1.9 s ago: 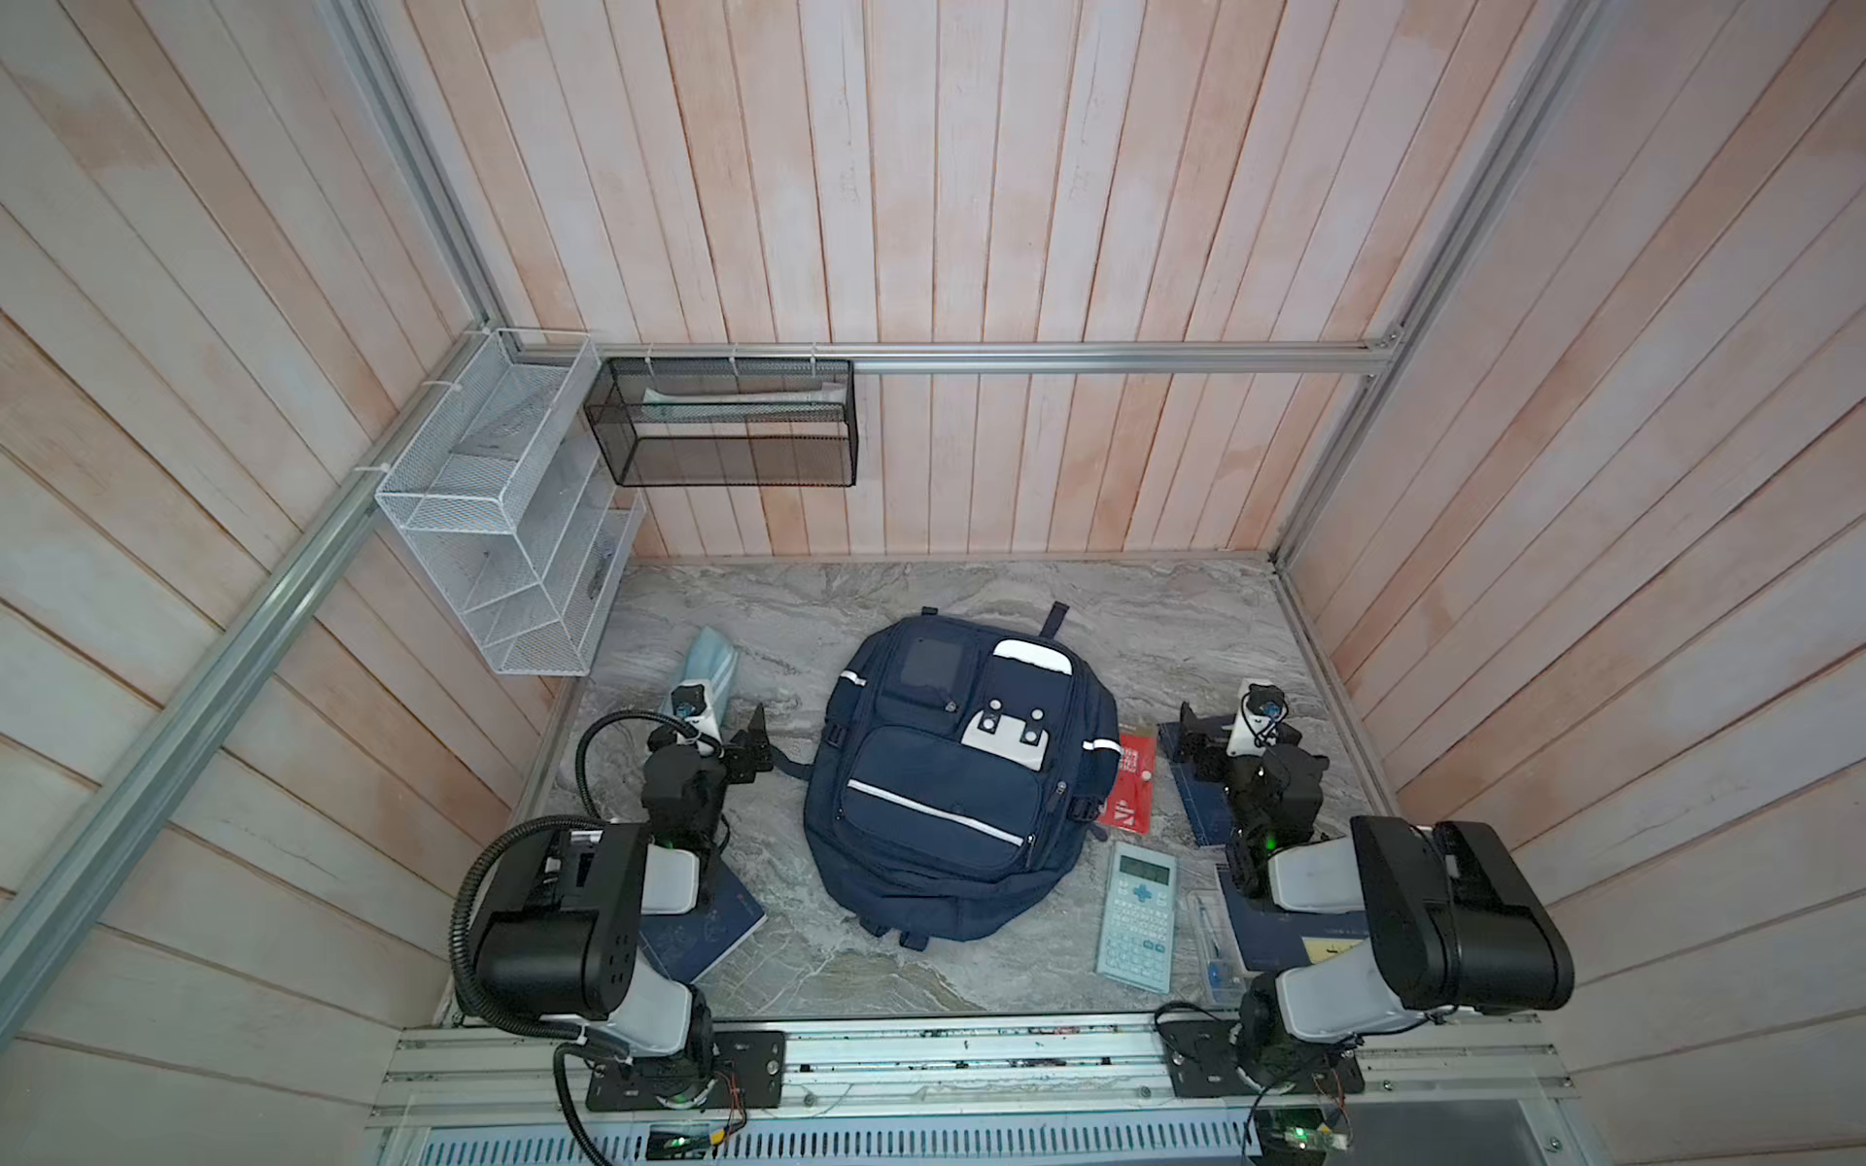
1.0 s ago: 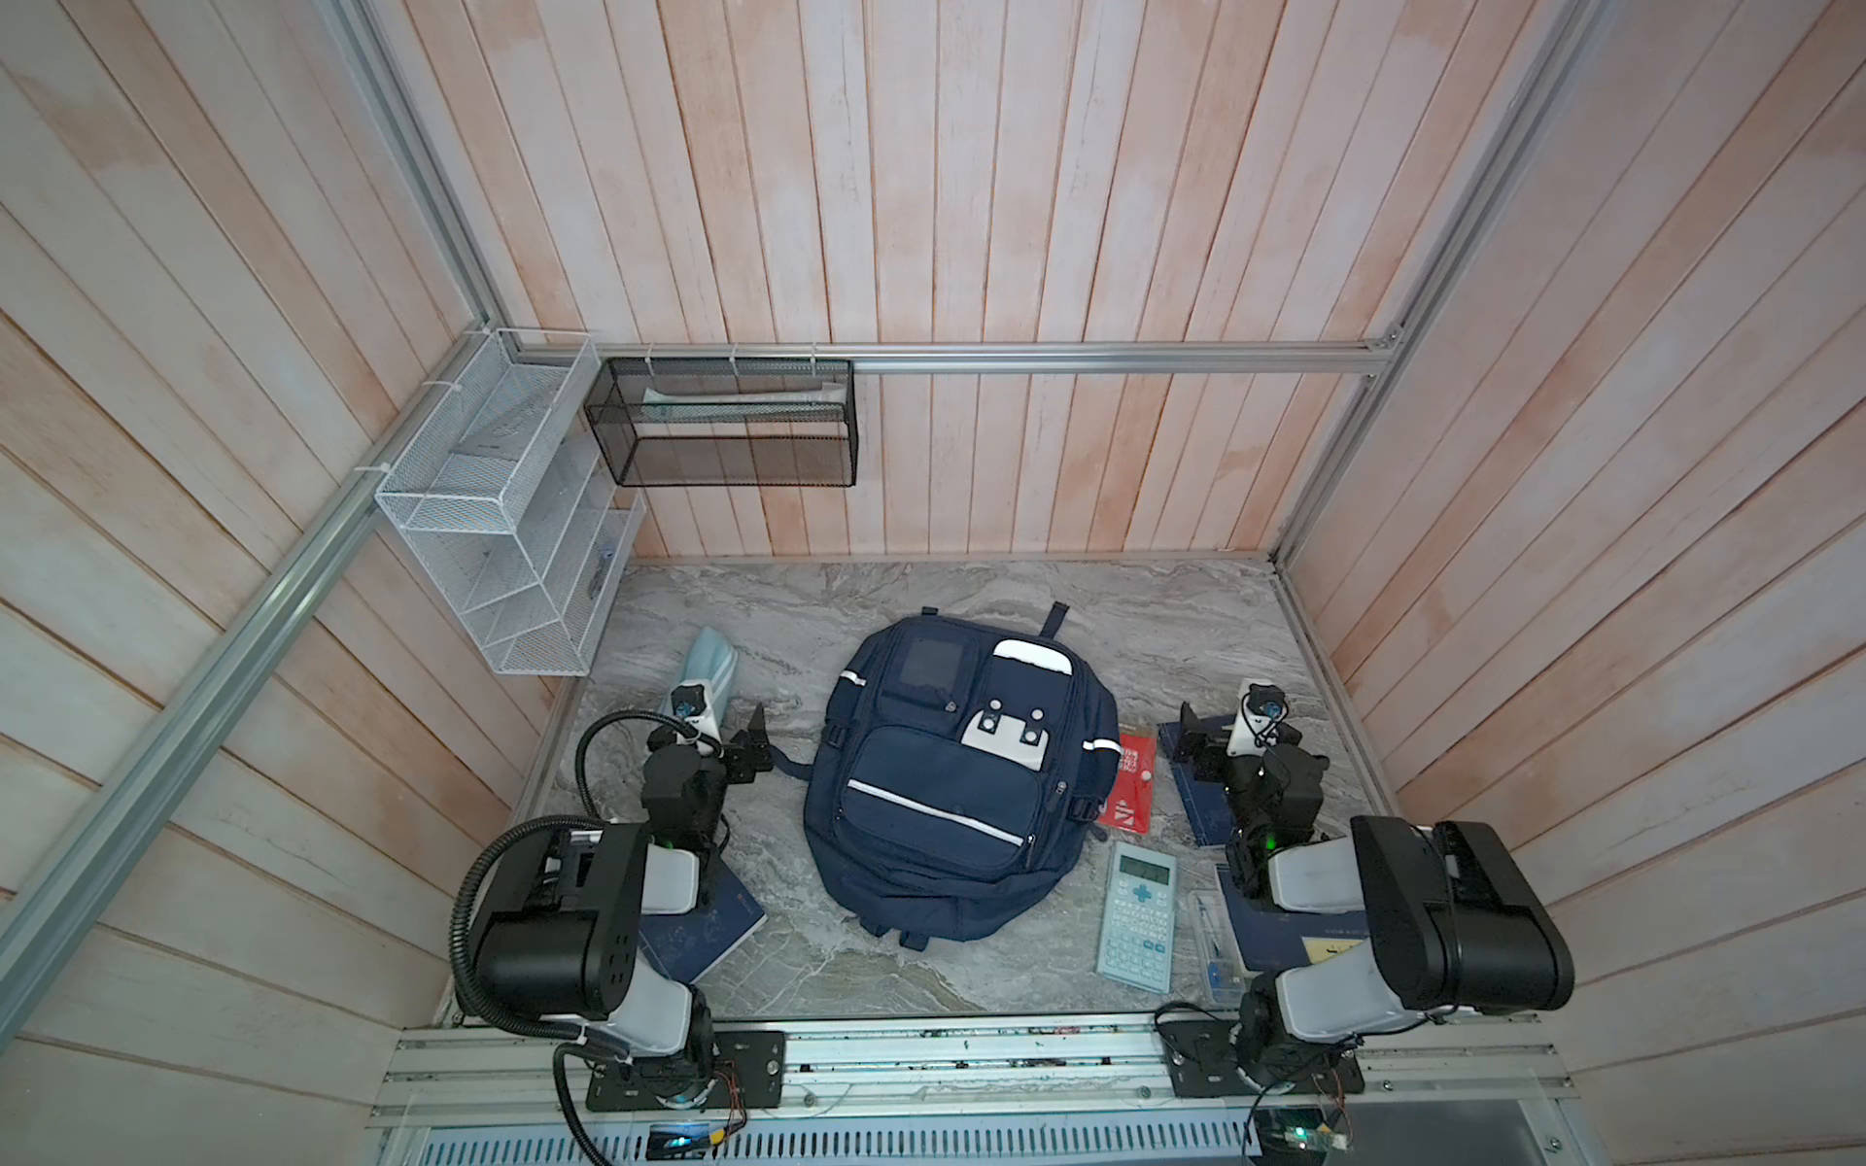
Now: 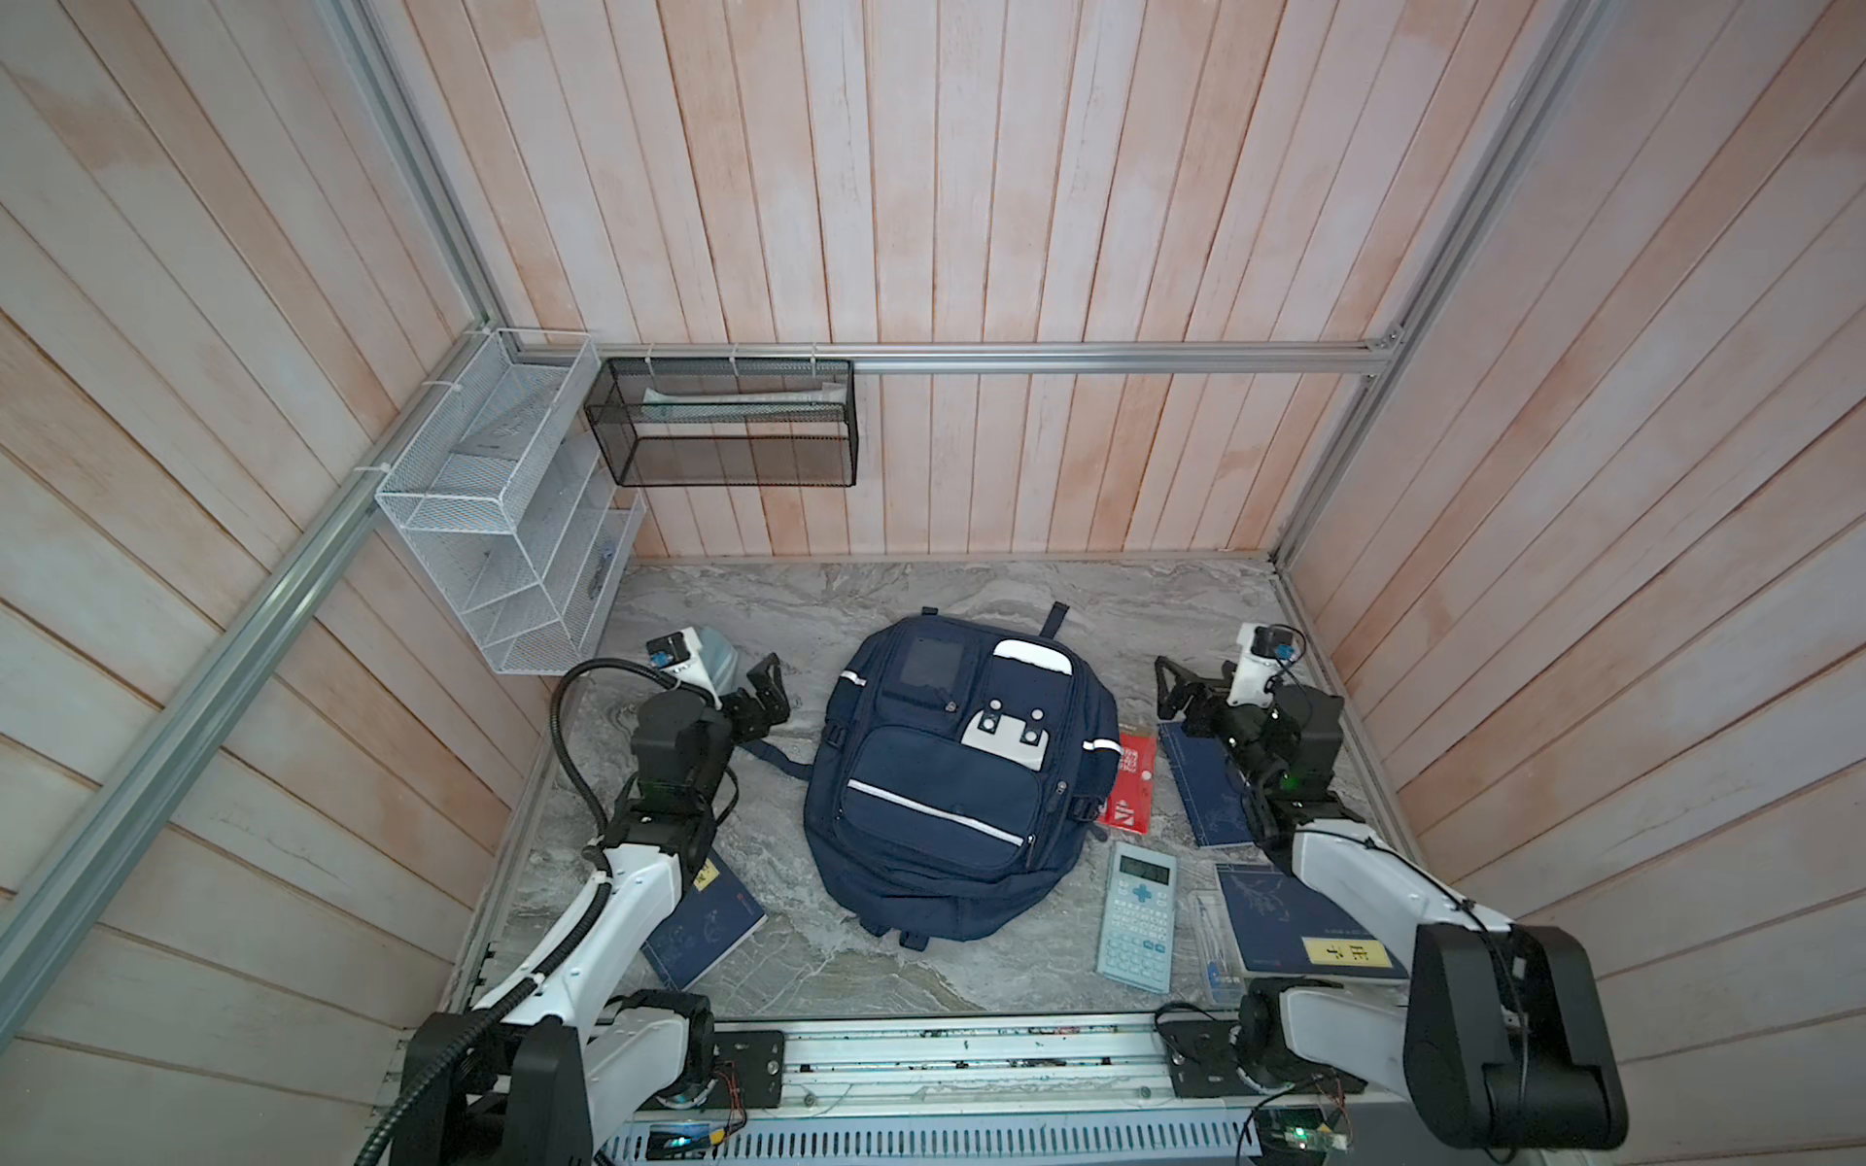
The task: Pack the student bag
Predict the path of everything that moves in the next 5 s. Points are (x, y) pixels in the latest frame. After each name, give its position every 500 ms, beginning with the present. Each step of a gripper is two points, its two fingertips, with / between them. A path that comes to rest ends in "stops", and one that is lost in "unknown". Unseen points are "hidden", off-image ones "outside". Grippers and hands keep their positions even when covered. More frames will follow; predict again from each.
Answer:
navy backpack: (959, 775) (957, 768) (937, 737) (952, 704) (965, 697) (971, 694) (957, 683) stops
robot's left gripper: (707, 677)/(772, 658) (885, 806)/(919, 798) (881, 716)/(903, 708) (936, 661)/(957, 654) (942, 668)/(986, 657) (879, 751)/(926, 738) (893, 817)/(930, 812) (944, 785)/(983, 788) (963, 773)/(984, 775) (966, 772)/(969, 773) (876, 760)/(878, 760)
robot's right gripper: (1161, 660)/(1223, 664) (1053, 680)/(1084, 680) (1055, 684)/(1061, 684) (1073, 714)/(1095, 713) (1026, 754)/(1059, 723) (1028, 828)/(1042, 787) (1005, 782)/(1006, 779) (987, 779)/(988, 777) (989, 768)/(990, 766) (991, 766)/(992, 764) (1005, 767)/(1006, 765)

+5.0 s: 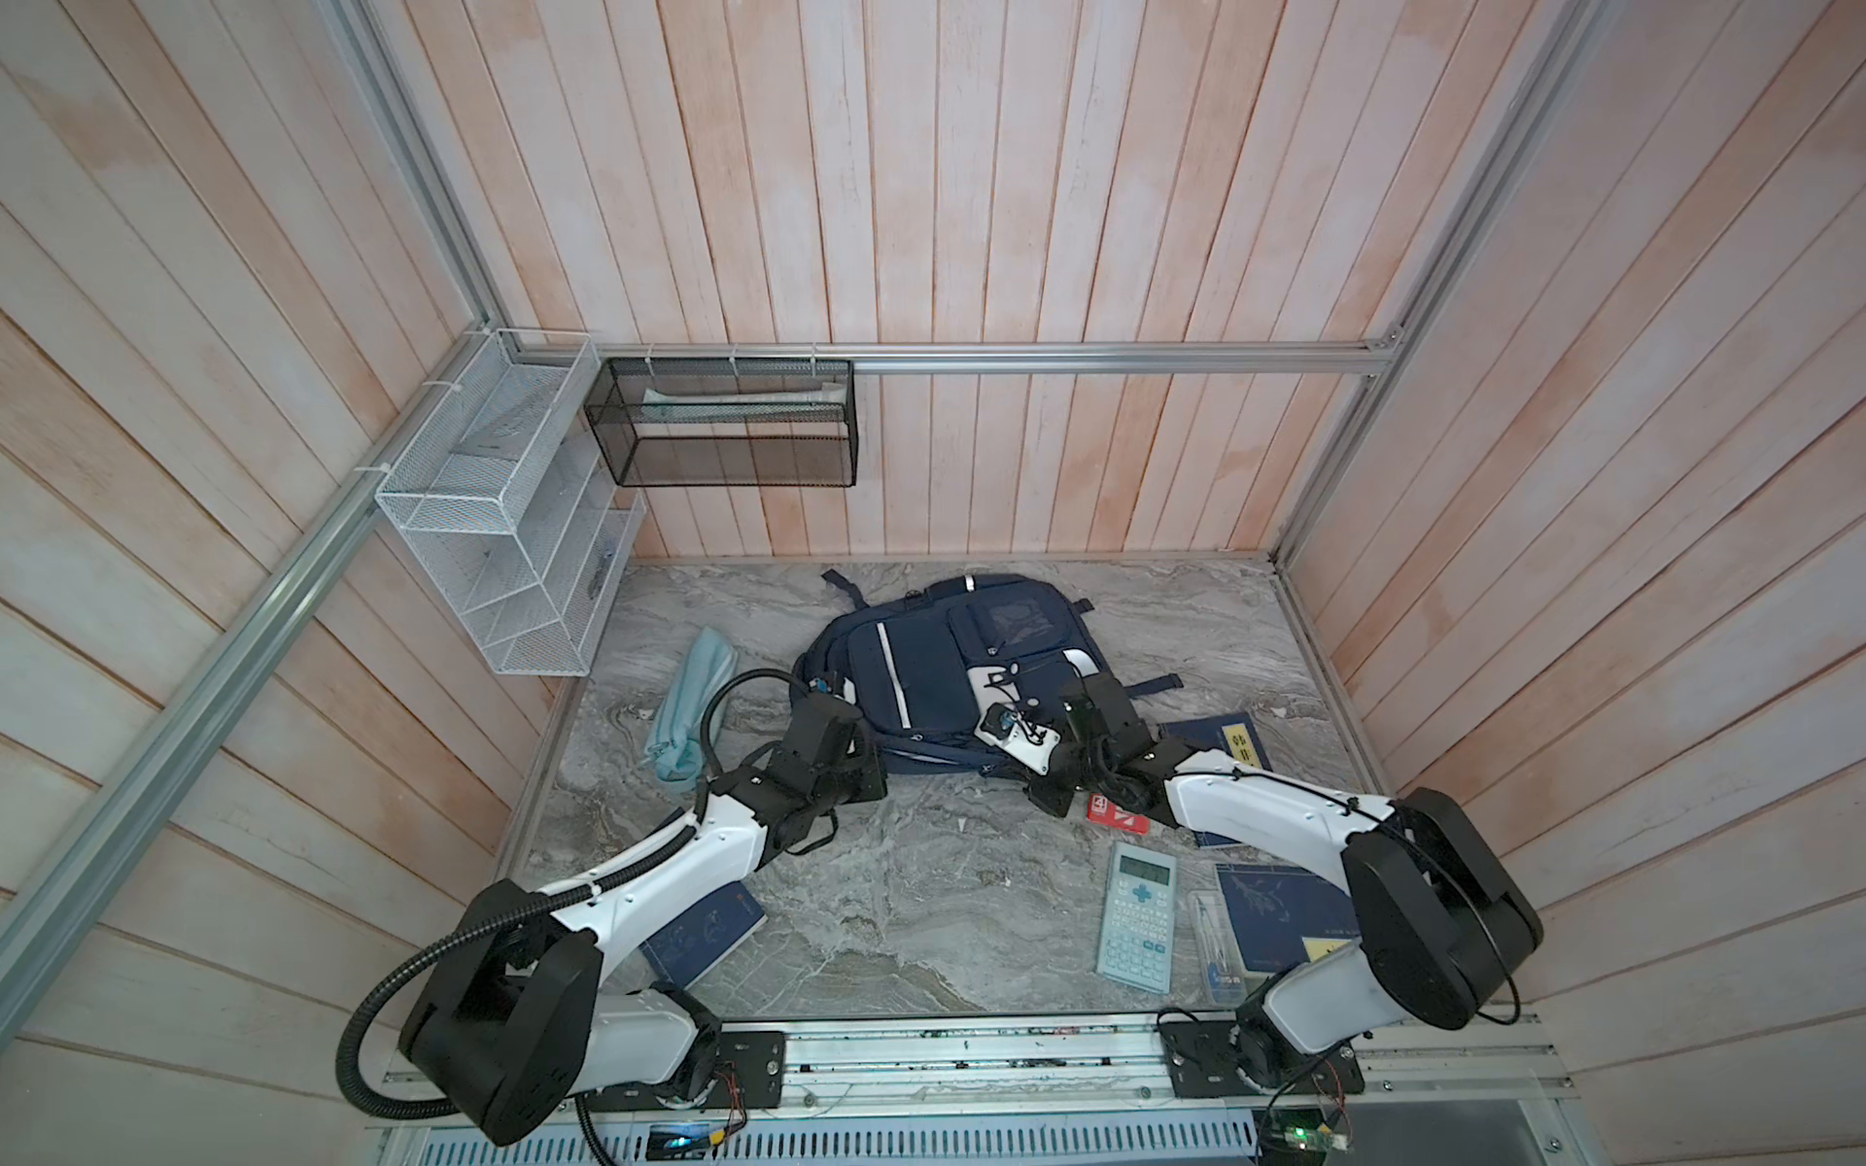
navy backpack: (953, 676) (961, 680) (973, 684) (975, 687) (973, 690) (977, 694) (991, 703) (936, 703) stops
robot's left gripper: (876, 760)/(878, 760) (921, 786)/(923, 785) (910, 773)/(912, 773) (847, 741)/(850, 741) (920, 794)/(923, 794) (922, 782)/(924, 782) (849, 749)/(851, 748) (898, 807)/(900, 807) (931, 797)/(933, 797) (872, 775)/(873, 774) (827, 739)/(829, 739)
robot's right gripper: (1005, 767)/(1006, 765) (975, 787)/(995, 741) (951, 773)/(951, 771) (998, 753)/(1000, 748) (989, 761)/(1009, 719) (940, 783)/(940, 781) (974, 793)/(974, 791) (1001, 801)/(1016, 769) (940, 802)/(951, 777) (954, 801)/(955, 798) (965, 807)/(966, 804)

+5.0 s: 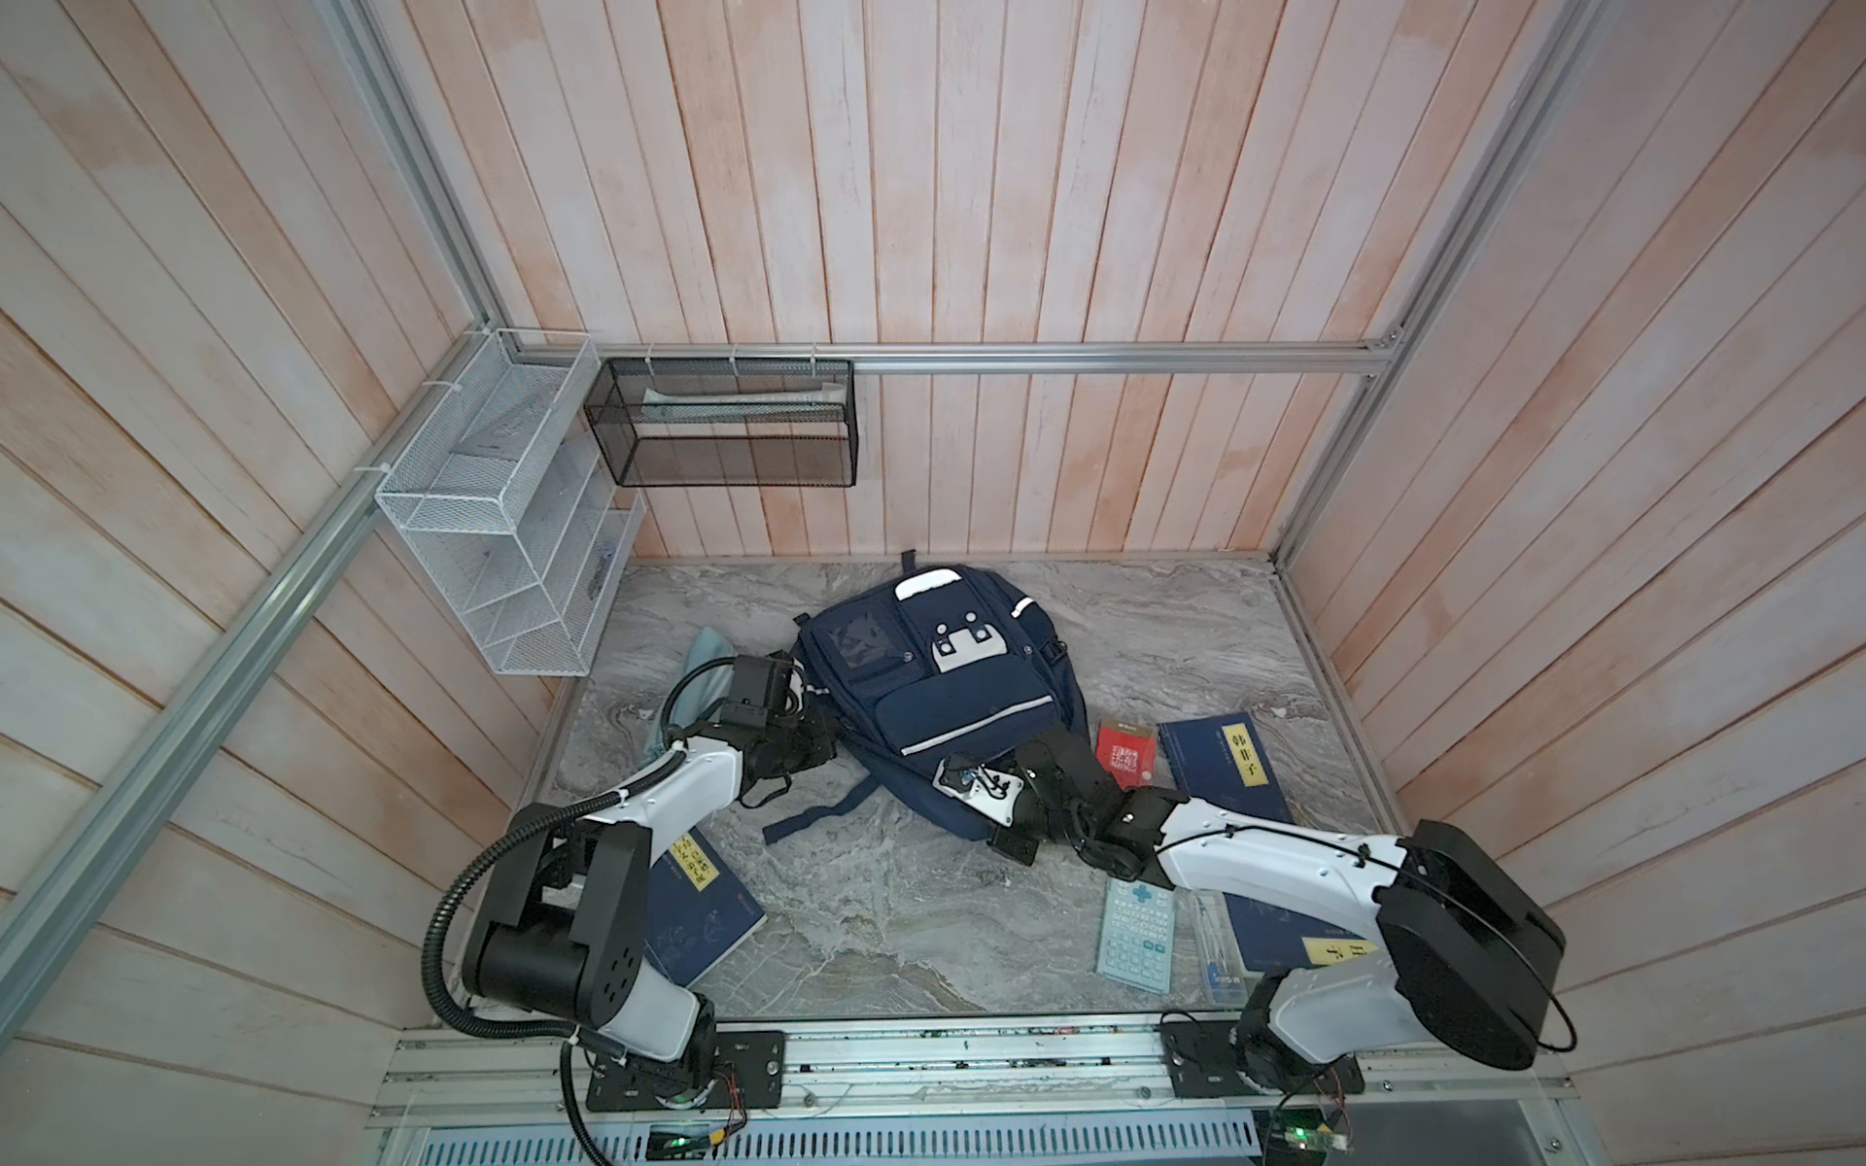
blue book with yellow label: (1224, 778) (1224, 778) (1224, 778) (1226, 778) (1227, 778) (1217, 773) (1218, 772) (1219, 760) (1143, 724) (1060, 688) (1050, 694)
robot's left gripper: (828, 739)/(829, 739) (796, 696)/(857, 678) (1057, 726)/(1114, 726) (1184, 761)/(1231, 762) (1169, 772)/(1216, 772) (1165, 761)/(1207, 759) (1167, 761)/(1208, 757) (1164, 757)/(1208, 754) (1088, 658)/(1134, 654) (1035, 689)/(1064, 687) (1042, 681)/(1044, 681)
robot's right gripper: (965, 807)/(967, 804) (972, 789)/(1013, 735) (1220, 686)/(1288, 709) (1244, 715)/(1300, 744) (1228, 752)/(1274, 777) (1249, 766)/(1258, 771) (1236, 754)/(1255, 768) (1248, 742)/(1249, 744) (1237, 674)/(1238, 675) (1094, 663)/(1095, 663) (1068, 666)/(1091, 666)

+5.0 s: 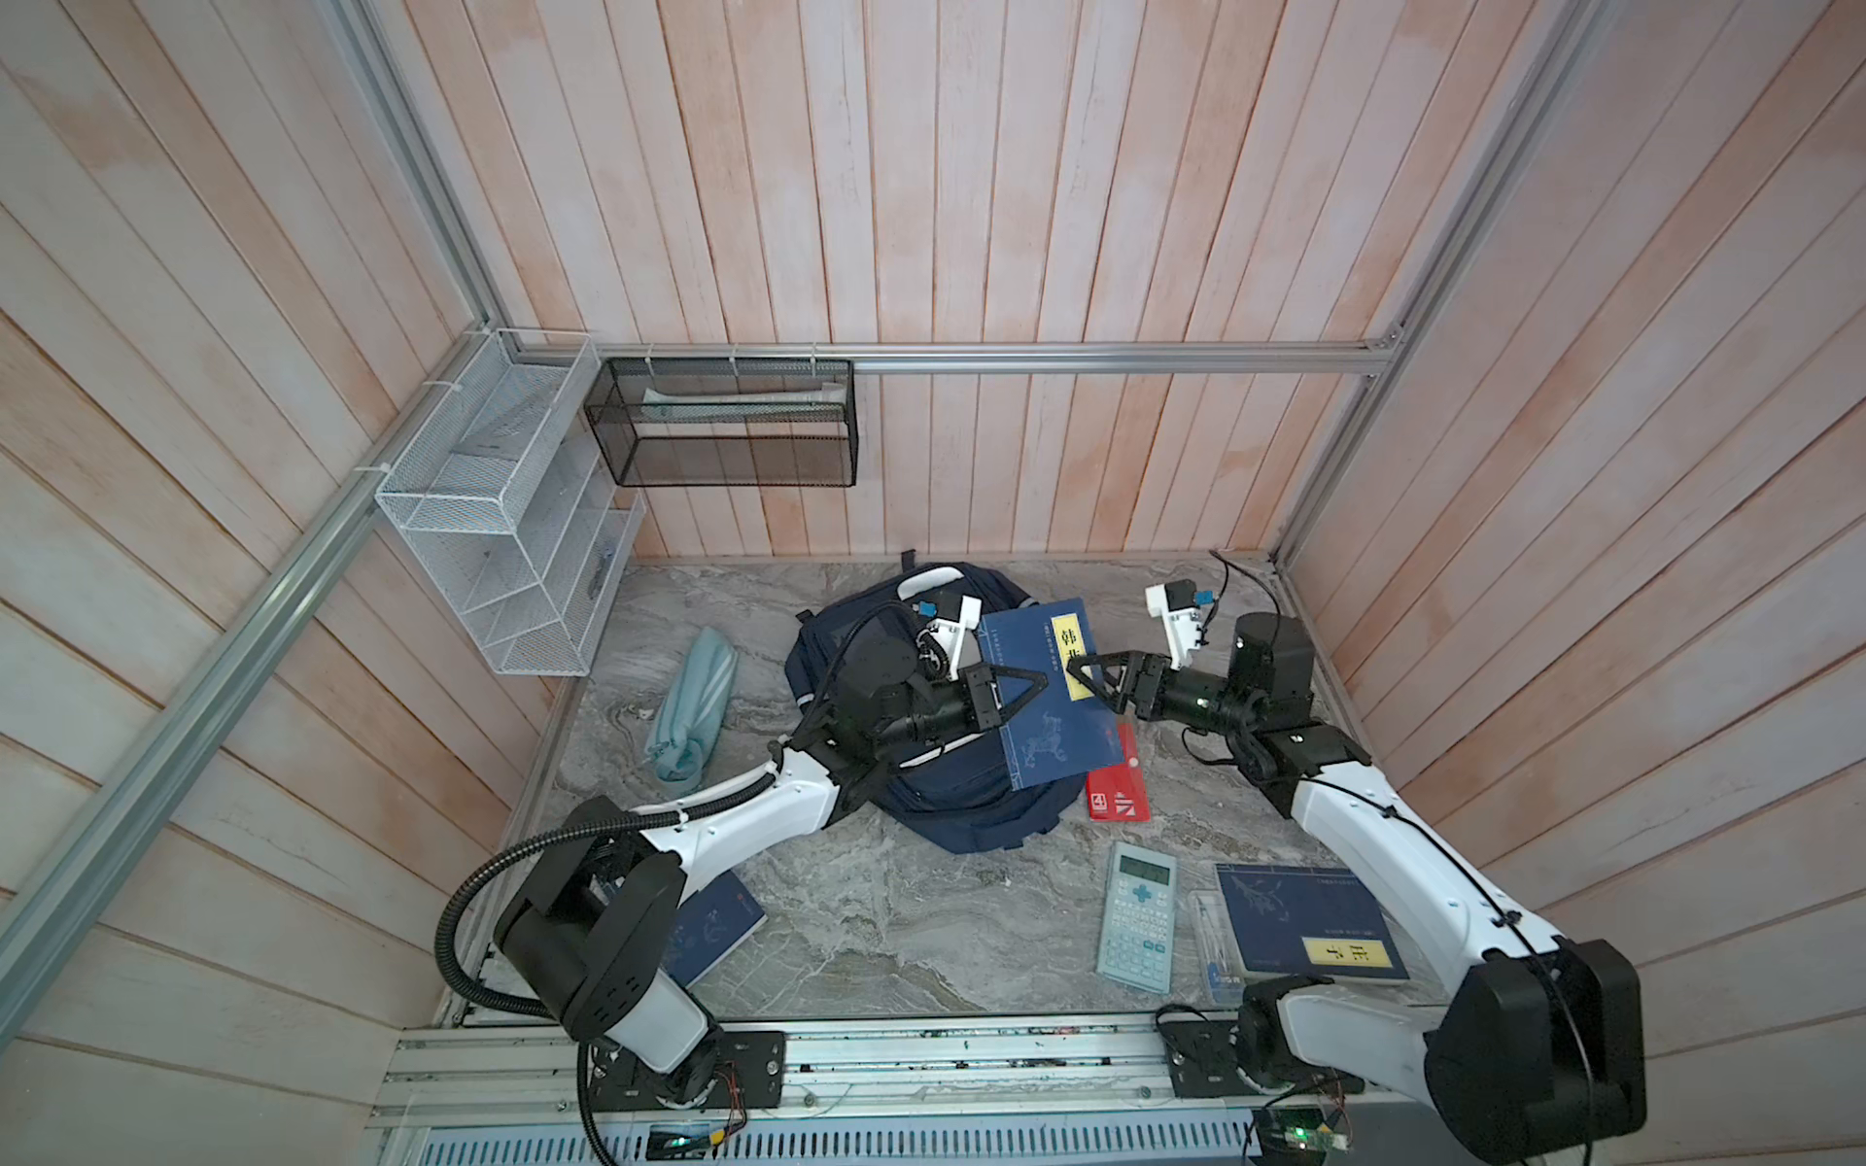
blue book with yellow label: (1050, 694) (1061, 703) (1129, 716) (1133, 750) (1082, 775) hidden hidden hidden hidden hidden hidden
robot's left gripper: (1043, 680)/(1045, 679) (1029, 693)/(1052, 689) (968, 738)/(1004, 755) (999, 754)/(1000, 755) (1002, 655)/(1004, 656) (1008, 660)/(1009, 660) (1001, 665)/(1003, 665) (942, 680)/(1004, 685) (734, 802)/(786, 757) (658, 926)/(697, 858) (686, 888)/(709, 840)
robot's right gripper: (1070, 664)/(1093, 666) (1083, 669)/(1084, 669) (1187, 678)/(1189, 680) (1171, 729)/(1174, 731) (1105, 746)/(1107, 748) (1003, 660)/(1005, 663) (1015, 690)/(1045, 713) (1044, 746)/(1093, 747) (869, 828)/(916, 795) (786, 835)/(825, 800) (736, 852)/(766, 825)

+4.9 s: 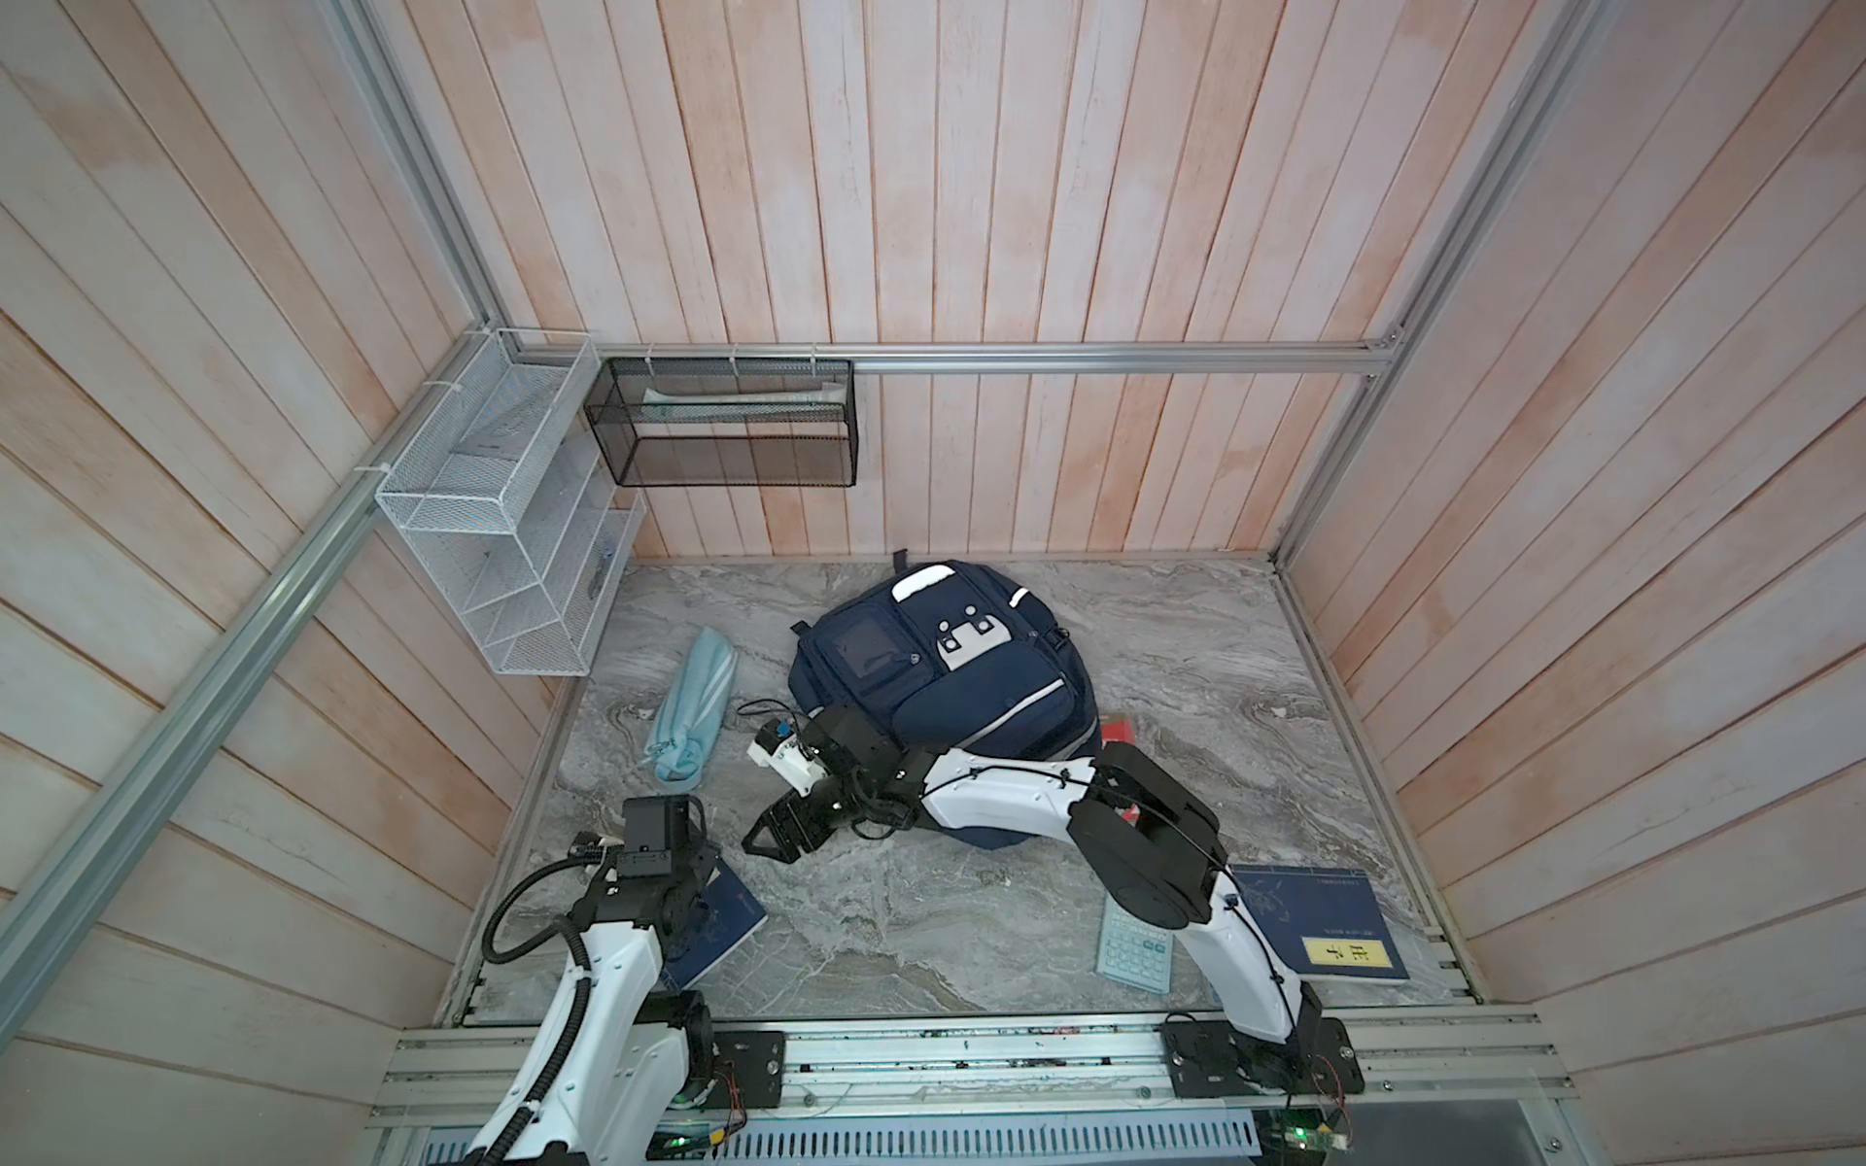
blue book with yellow label: (682, 898) (694, 886) (742, 857) (774, 828) (786, 811) (881, 760) (1074, 693) (1159, 716) (1125, 747) (1101, 741) hidden
robot's left gripper: (675, 904)/(700, 854) (710, 855)/(729, 816) (729, 864)/(750, 821) (721, 867)/(753, 824) (746, 845)/(765, 821) (756, 744)/(794, 721) (966, 708)/(998, 719) (986, 724)/(1027, 756) (1018, 717)/(1018, 717) (988, 662)/(989, 662) (994, 619)/(994, 619)
robot's right gripper: (743, 848)/(776, 818) (724, 872)/(745, 855) (753, 855)/(754, 855) (826, 818)/(840, 813) (817, 797)/(818, 797) (867, 753)/(869, 752) (1151, 688)/(1153, 690) (1194, 718)/(1197, 720) (1172, 767)/(1174, 768) (1105, 765)/(1107, 767) (1094, 772)/(1095, 774)

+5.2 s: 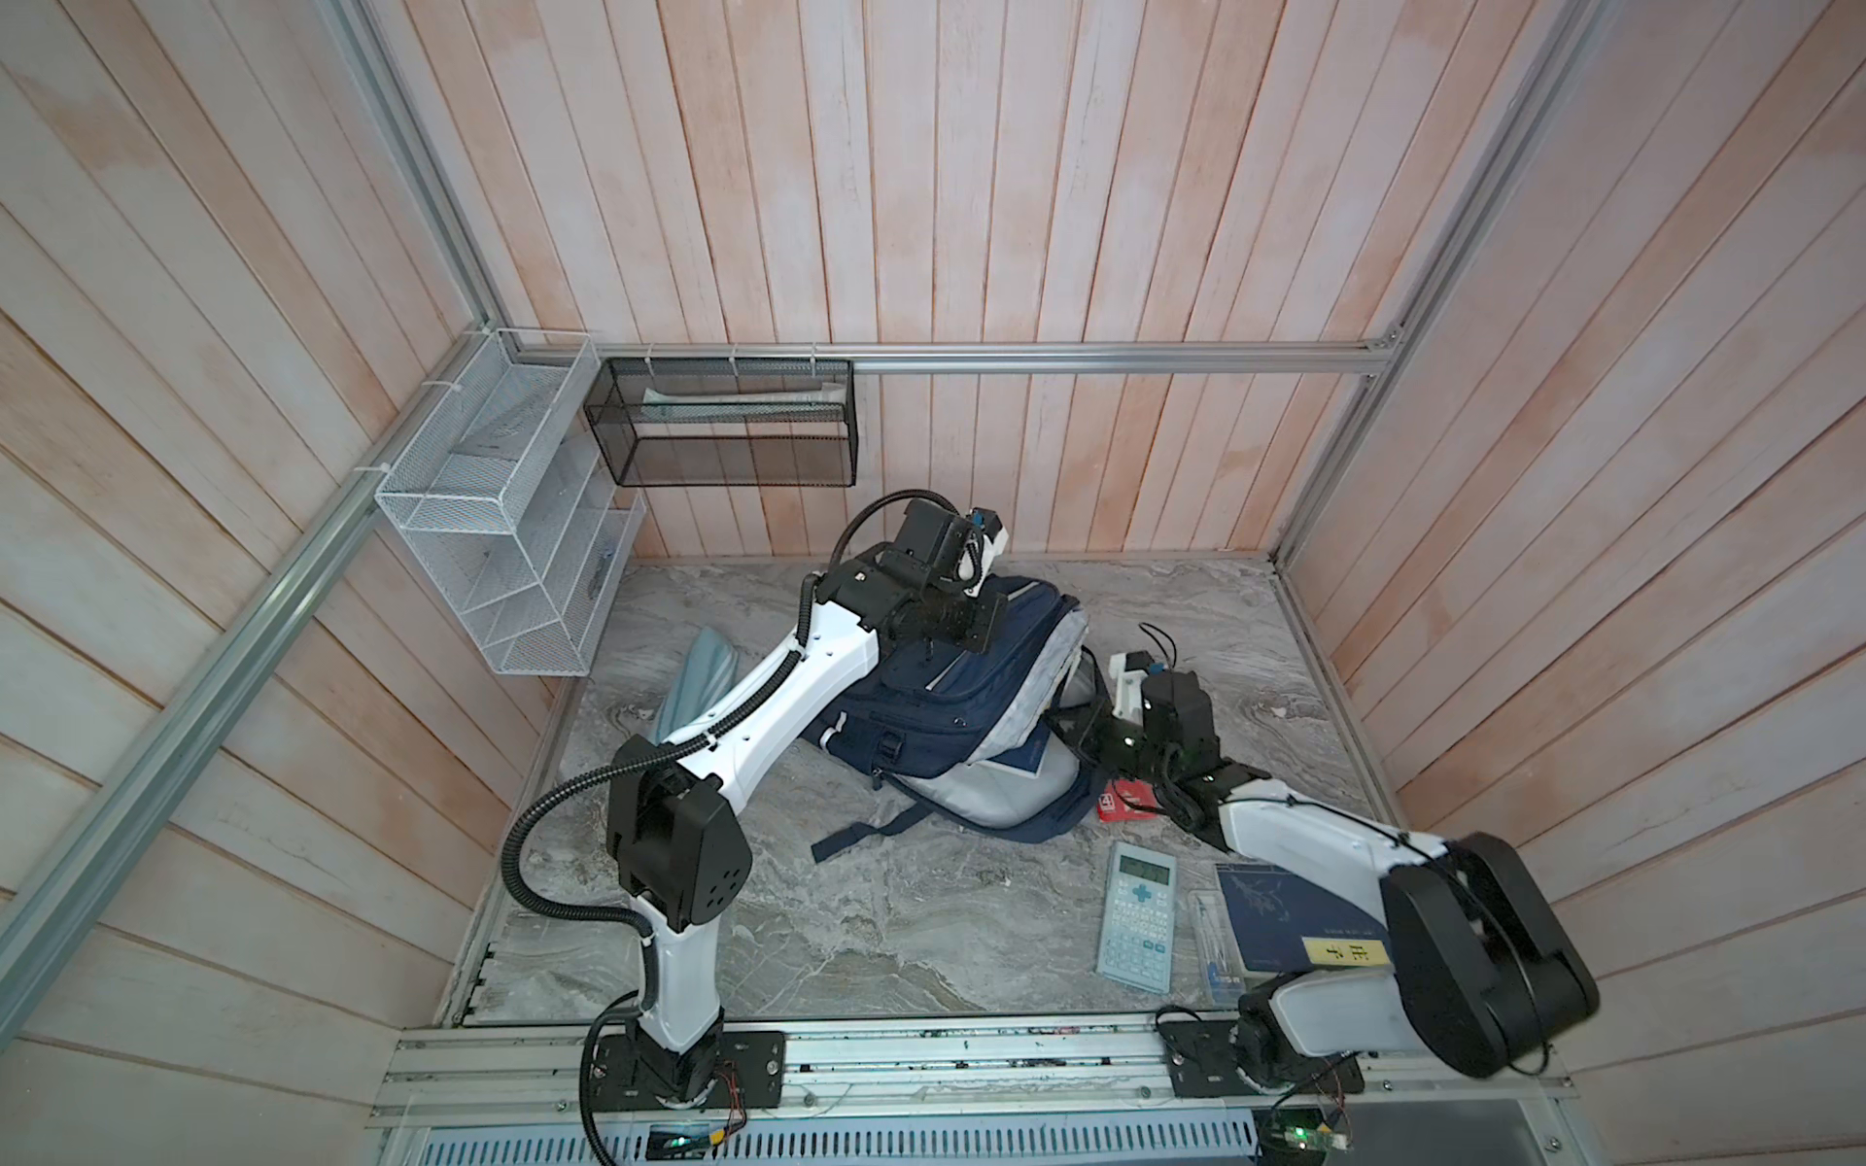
blue book with yellow label: (1309, 921) (1309, 921) (1309, 921) (1309, 921) (1309, 921) (1285, 874) (1235, 827) (1225, 813) (1236, 813) (1229, 795) (1163, 723)
robot's left gripper: (998, 621)/(998, 621) (998, 663)/(998, 663) (1003, 656)/(1071, 675) (1080, 689)/(1148, 717) (1079, 691)/(1144, 716) (1073, 694)/(1136, 715) (1101, 711)/(1163, 732) (1140, 754)/(1187, 765) (1156, 779)/(1196, 783) (1132, 758)/(1175, 758) (1111, 721)/(1151, 715)
robot's right gripper: (1046, 718)/(1048, 720) (1047, 696)/(1082, 723) (1254, 735)/(1279, 802) (1313, 858)/(1329, 945) (1347, 922)/(1353, 1005) (1315, 863)/(1333, 920) (1289, 848)/(1290, 849) (1280, 797)/(1281, 798) (1254, 799)/(1263, 809) (1273, 737)/(1274, 738) (1179, 699)/(1180, 699)

